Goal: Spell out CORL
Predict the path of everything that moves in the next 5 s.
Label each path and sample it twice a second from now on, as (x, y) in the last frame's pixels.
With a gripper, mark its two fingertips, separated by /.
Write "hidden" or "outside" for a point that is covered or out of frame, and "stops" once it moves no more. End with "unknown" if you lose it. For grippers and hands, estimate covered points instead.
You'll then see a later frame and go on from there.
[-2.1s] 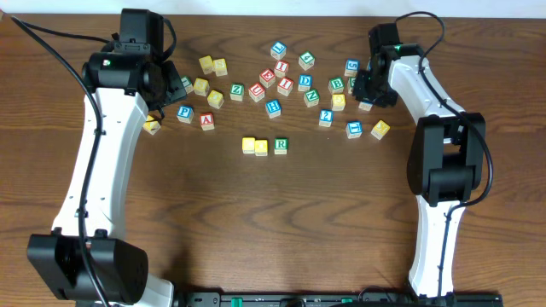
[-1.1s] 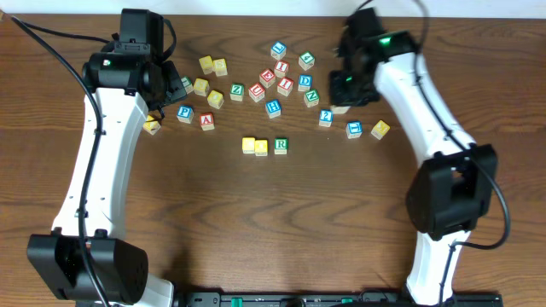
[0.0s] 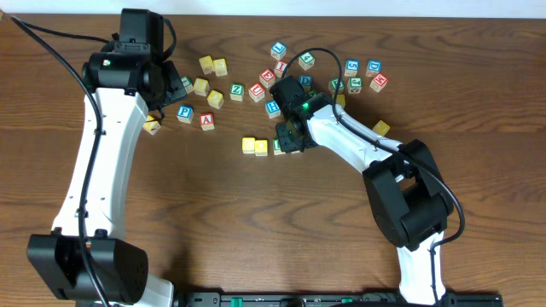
robot's left gripper: (146, 98)/(170, 89) (146, 98)/(170, 90) (180, 124)/(182, 123) (214, 140)/(215, 140) (227, 142)/(228, 142) (241, 147)/(242, 147) (244, 145)/(246, 145) (244, 146)/(245, 146) (232, 125)/(233, 125) (224, 92)/(226, 92) (254, 109)/(255, 109)
robot's right gripper: (289, 143)/(301, 140) (291, 134)/(306, 131) (314, 134)/(317, 134) (310, 141)/(312, 141) (305, 145)/(307, 145) (300, 146)/(302, 146) (300, 148)/(302, 148) (300, 149)/(301, 149) (305, 140)/(306, 140) (289, 115)/(289, 115) (331, 92)/(335, 93)

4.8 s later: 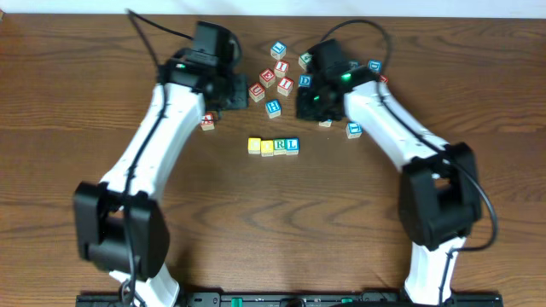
robot's left gripper: (237, 97)/(238, 97) (254, 121)/(256, 121) (251, 128)/(252, 128) (250, 132)/(251, 132) (249, 134)/(250, 135) (250, 131)/(251, 131) (259, 134)/(260, 134) (256, 136)/(257, 136) (237, 129)/(238, 129) (238, 151)/(240, 151) (244, 149)/(245, 149)
robot's right gripper: (306, 110)/(306, 110) (344, 92)/(349, 93) (345, 92)/(351, 94) (346, 93)/(355, 95) (347, 93)/(357, 94) stops

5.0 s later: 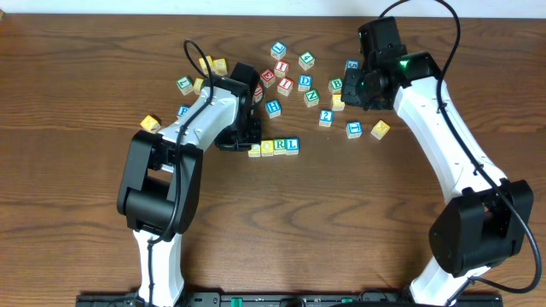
robot's left gripper: (244, 149)/(245, 149) (242, 146)/(243, 146) (156, 74)/(190, 70) (140, 74)/(190, 68) (140, 74)/(190, 68) (140, 74)/(190, 68) (140, 74)/(190, 68) (140, 74)/(190, 68) (140, 74)/(190, 68) (133, 83)/(185, 76) (122, 159)/(168, 147)
robot's right gripper: (349, 94)/(360, 96) (349, 94)/(360, 96) (341, 89)/(376, 91) (372, 103)/(426, 100) (377, 97)/(431, 94) (411, 140)/(465, 141) (398, 168)/(445, 170) (389, 174)/(434, 173) stops

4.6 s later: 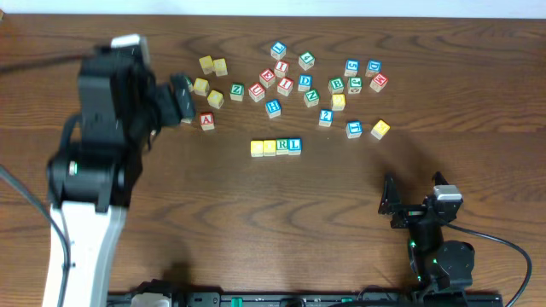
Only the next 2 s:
robot's left gripper: (129, 91)/(180, 83) (127, 173)/(170, 162) (130, 180)/(174, 171) stops

